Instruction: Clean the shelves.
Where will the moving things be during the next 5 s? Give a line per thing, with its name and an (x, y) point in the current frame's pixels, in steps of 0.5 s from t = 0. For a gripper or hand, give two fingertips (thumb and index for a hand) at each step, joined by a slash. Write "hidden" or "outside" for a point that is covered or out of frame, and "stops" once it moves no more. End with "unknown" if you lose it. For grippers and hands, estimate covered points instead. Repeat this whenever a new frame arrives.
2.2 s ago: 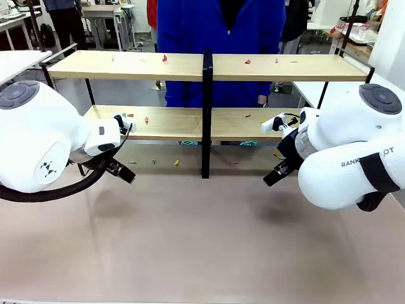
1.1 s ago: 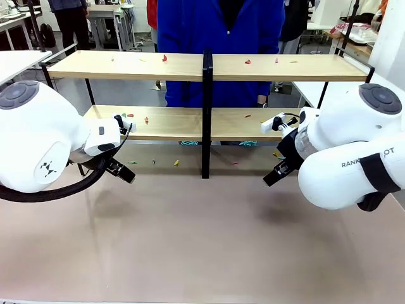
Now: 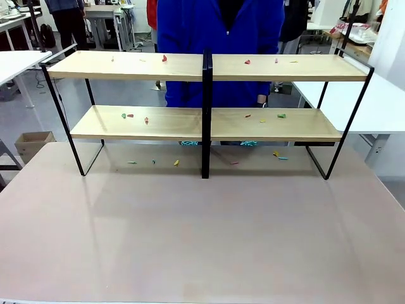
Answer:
turquoise microfiber duster: (248, 137) (248, 119) (244, 64) (239, 13) (249, 3) (256, 3) (268, 8) (275, 12) (273, 12) (269, 10) (266, 9)
hand on the right: (254, 124)/(256, 134) (252, 109)/(255, 122) (244, 56)/(242, 71) (240, 6)/(229, 15) (244, 0)/(235, 3) (254, 4)/(243, 12) (258, 10)/(247, 17) (259, 14)/(250, 20) (259, 14)/(249, 19) (259, 14)/(249, 19) (261, 16)/(252, 20)
robot's right gripper: outside outside outside outside/(403, 83) (404, 69)/(394, 83) outside/(400, 70) outside/(404, 67) outside/(403, 68) (371, 29)/(375, 17) (341, 9)/outside (312, 22)/outside

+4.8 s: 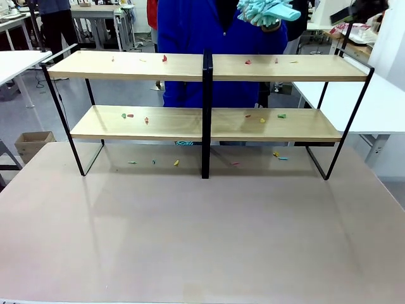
turquoise microfiber duster: (266, 9) (266, 9) (267, 9) (267, 7) (266, 7) (265, 6) (283, 2) (339, 0) hidden hidden hidden
turquoise microfiber duster: (184, 136) (184, 136) (184, 136) (184, 136) (187, 136) (190, 136) (201, 136) (197, 136) hidden hidden (213, 134)
hand on the left: outside outside outside outside outside outside outside (189, 141)/(183, 143) (189, 142)/(181, 144) (191, 141)/(184, 143) (210, 128)/(205, 133)
hand on the right: (261, 16)/(252, 20) (261, 16)/(252, 20) (261, 15)/(252, 20) (260, 15)/(252, 19) (255, 16)/(245, 21) (247, 19)/(235, 23) (269, 119)/(270, 129) (265, 137)/(264, 144) (262, 142)/(265, 146) (259, 138)/(259, 145) (255, 126)/(250, 136)
robot's right gripper: (330, 22)/outside (295, 17)/outside (291, 24)/outside (278, 21)/(274, 15) (278, 22)/(274, 15) (277, 22)/(275, 17) (295, 12)/(292, 7) outside outside outside outside

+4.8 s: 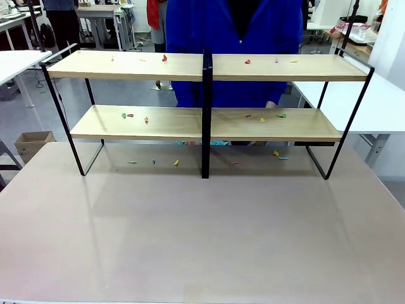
turquoise microfiber duster: hidden hidden hidden (302, 181) (278, 190) (248, 202) (229, 208) (212, 200) (194, 183) (192, 176) (189, 168)
turquoise microfiber duster: (204, 136) (226, 132) (220, 118) (213, 105) (206, 73) (197, 37) (186, 30) (165, 38) (133, 38) (110, 39) (99, 39)
hand on the left: (196, 141)/(192, 144) (230, 110)/(224, 117) (216, 100)/(211, 106) (202, 89)/(198, 95) (193, 62)/(190, 68) (187, 29)/(183, 38) (182, 15)/(182, 21) (169, 13)/(175, 19) (147, 15)/(154, 22) (132, 15)/(138, 24) (124, 17)/(130, 26)
hand on the right: (258, 133)/(252, 144) (250, 115)/(247, 123) (255, 119)/(254, 128) (260, 123)/(261, 133) (262, 124)/(263, 134) (262, 125)/(263, 135) (263, 125)/(264, 135) (263, 125)/(265, 136) outside outside outside
robot's right gripper: outside outside outside outside (396, 212)/(397, 216) (327, 235)/(327, 240) (269, 233)/(266, 236) (262, 232)/(258, 235) (222, 208)/(218, 210) (214, 204)/(210, 205) (204, 190)/(200, 190)

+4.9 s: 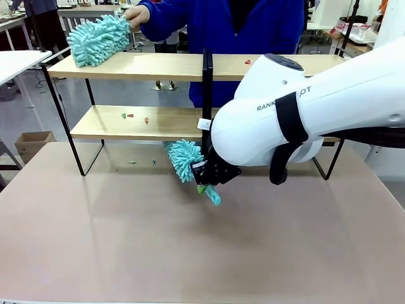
turquoise microfiber duster: (189, 167) (187, 170) (185, 172) (163, 174) (147, 178) (136, 184) (131, 207) (143, 198) (190, 160) (271, 122) (366, 42)
turquoise microfiber duster: (101, 39) (91, 39) (81, 39) (144, 29) hidden hidden hidden hidden hidden (219, 98) (232, 76)
light green scrap: (132, 162) (132, 162) (132, 162) hidden hidden hidden hidden (52, 252) (50, 255) stops
small blue scrap: (154, 161) (154, 161) (154, 161) hidden hidden hidden hidden (70, 268) stops
hand on the left: (126, 16)/(132, 26) (117, 17)/(124, 26) (109, 17)/(116, 27) (131, 23)/(132, 32) outside outside outside (252, 141)/(256, 144) outside (203, 78)/(200, 84) (218, 51)/(212, 56)
robot's right gripper: (205, 190)/(201, 190) (205, 192)/(201, 192) (200, 195)/(196, 195) (182, 201)/(178, 201) (170, 206)/(166, 207) (167, 203)/(163, 204) (188, 222)/(186, 225) (208, 207)/(207, 209) (246, 196)/(245, 197) (347, 169)/(347, 170) outside

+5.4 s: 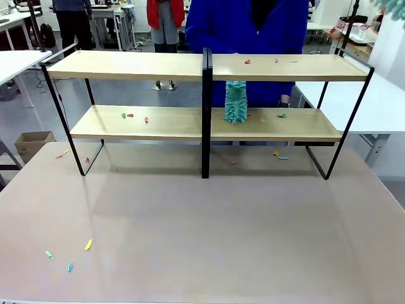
turquoise microfiber duster: (400, 8) (399, 8) (399, 8) (399, 8) (379, 39) (364, 53) (343, 48) (312, 45) (281, 42) (301, 44) (333, 48)
turquoise microfiber duster: (235, 94) (263, 98) (287, 101) (306, 103) (316, 96) (302, 90) hidden hidden hidden hidden hidden
small yellow scrap: (262, 120) hidden hidden hidden (309, 165) stops
small green scrap: (282, 116) hidden hidden hidden (306, 150) stops
hand on the left: (237, 60)/(232, 66) (255, 71)/(250, 77) (271, 78)/(266, 85) (283, 81)/(278, 87) (284, 83)/(277, 87) (268, 81)/(260, 85) (246, 93)/(239, 97) (223, 114)/(217, 118) (200, 135)/(195, 139) (195, 138)/(190, 143) (195, 138)/(190, 143)
hand on the right: (278, 123)/(279, 134) outside outside outside outside outside outside outside (265, 137)/(266, 145) stops
robot's right gripper: outside outside outside outside outside outside outside outside/(403, 46) (316, 51)/(309, 52) (304, 65)/(297, 67) (346, 64)/(339, 65)

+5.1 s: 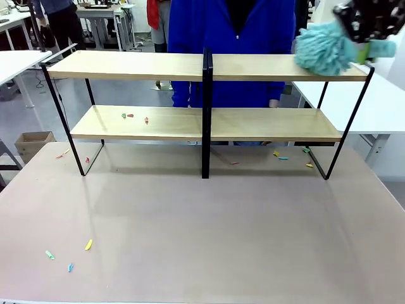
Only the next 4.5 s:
turquoise microfiber duster: (340, 49) (376, 41) (360, 24) (358, 31) (364, 16) hidden hidden hidden (337, 25) (334, 36)
turquoise microfiber duster: hidden (217, 130) (230, 120) (221, 117) (216, 136) (222, 143) (241, 143) (264, 143) (284, 142) (300, 141)
small pink scrap: hidden (335, 120) (307, 154) (307, 154) (307, 154) (307, 154) (307, 154) (307, 154) (307, 154) hidden
hand on the left: (195, 138)/(190, 143) (206, 111)/(201, 117) (217, 93)/(214, 100) (218, 88)/(214, 93) (222, 102)/(215, 105) (229, 108)/(222, 110) (243, 107)/(236, 110) (258, 106)/(252, 110) (273, 106)/(267, 110) (285, 105)/(280, 109)
hand on the right: (265, 136)/(265, 144) (268, 125)/(270, 136) (275, 122)/(276, 133) (277, 121)/(278, 131) (276, 119)/(277, 130) (274, 118)/(275, 129) (274, 118)/(275, 129) (274, 118)/(276, 129) (275, 118)/(276, 129) outside
robot's right gripper: (361, 61)/(354, 62) outside outside/(400, 40) outside outside outside outside outside (404, 33)/(399, 35) (369, 46)/(364, 48)

